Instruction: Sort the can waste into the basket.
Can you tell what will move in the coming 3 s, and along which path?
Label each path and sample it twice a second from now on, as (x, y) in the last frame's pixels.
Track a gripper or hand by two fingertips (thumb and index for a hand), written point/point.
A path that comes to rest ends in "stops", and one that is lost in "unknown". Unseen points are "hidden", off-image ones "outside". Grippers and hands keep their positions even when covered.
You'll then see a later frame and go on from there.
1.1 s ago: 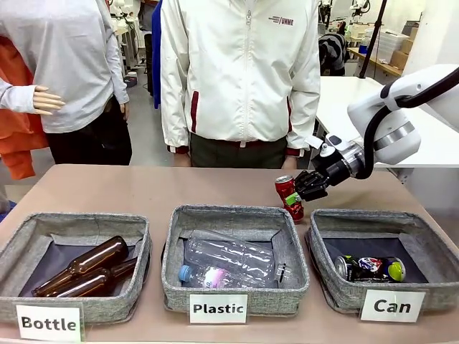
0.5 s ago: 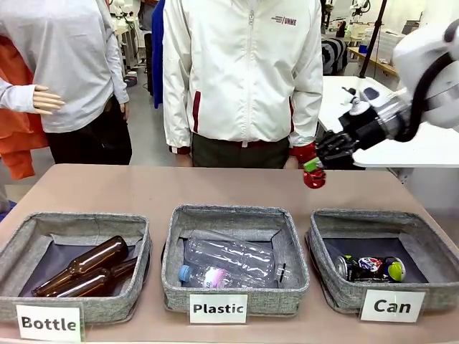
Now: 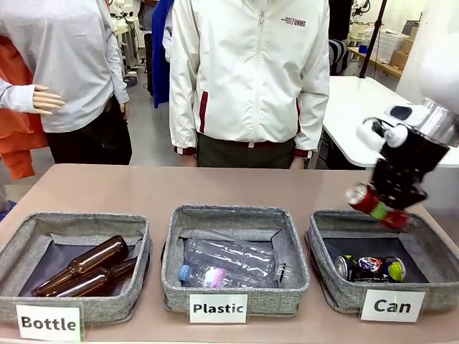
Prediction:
red soda can: (377, 207) (406, 223) (393, 230) (380, 237) stops
human hand on the left: (196, 175)/(190, 185) (202, 173)/(196, 183) (199, 173)/(193, 183) (196, 173)/(189, 183) (185, 177)/(179, 187) stops
robot's right gripper: (369, 209)/(374, 216) (399, 227)/(404, 234) (393, 220)/(403, 233) (390, 211)/(405, 232) (363, 172)/(369, 176) (366, 129)/(378, 105) (365, 124)/(379, 98)

